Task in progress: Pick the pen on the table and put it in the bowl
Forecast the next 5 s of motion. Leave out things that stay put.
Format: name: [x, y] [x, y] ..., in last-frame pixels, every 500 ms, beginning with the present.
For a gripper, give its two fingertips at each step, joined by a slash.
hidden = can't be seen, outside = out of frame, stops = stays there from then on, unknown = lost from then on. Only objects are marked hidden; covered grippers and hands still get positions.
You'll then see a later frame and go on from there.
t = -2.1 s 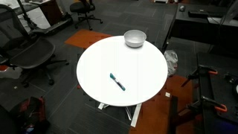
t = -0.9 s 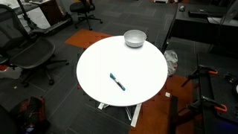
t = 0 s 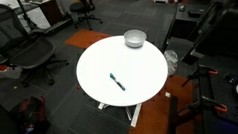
gripper: [190, 41]/[186, 61] [170, 54]/[161, 73] [159, 58]/[147, 76] [151, 57]/[139, 72] [141, 62]/[129, 76] [133, 65]/[120, 77] [129, 67]/[117, 79] [129, 69]/[117, 80] [126, 70]/[116, 80] [125, 72]/[113, 82] [123, 75]/[112, 84]

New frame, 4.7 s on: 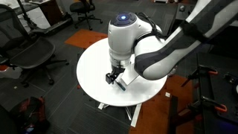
teal marker pen: [118, 82] [118, 82] [117, 82] [117, 79] [118, 69] [125, 52] [132, 34] [138, 22] [144, 16] [144, 18] [141, 22]
gripper: [124, 73]/[113, 83] [121, 78]/[112, 86] [118, 81]/[115, 83] [116, 80]/[114, 82] [118, 69]/[116, 71] [126, 52]/[123, 53] [133, 33]/[130, 34] [139, 20]/[136, 21] [145, 15]/[142, 16] [147, 15]/[144, 16] [143, 20]/[141, 20]

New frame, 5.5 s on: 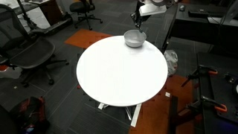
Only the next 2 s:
teal marker pen: [138, 26] [137, 30] [136, 36] hidden hidden
gripper: [139, 26]/[137, 27] [138, 30]/[135, 30] [138, 32]/[134, 32] [141, 30]/[131, 31] [141, 30]/[130, 31]

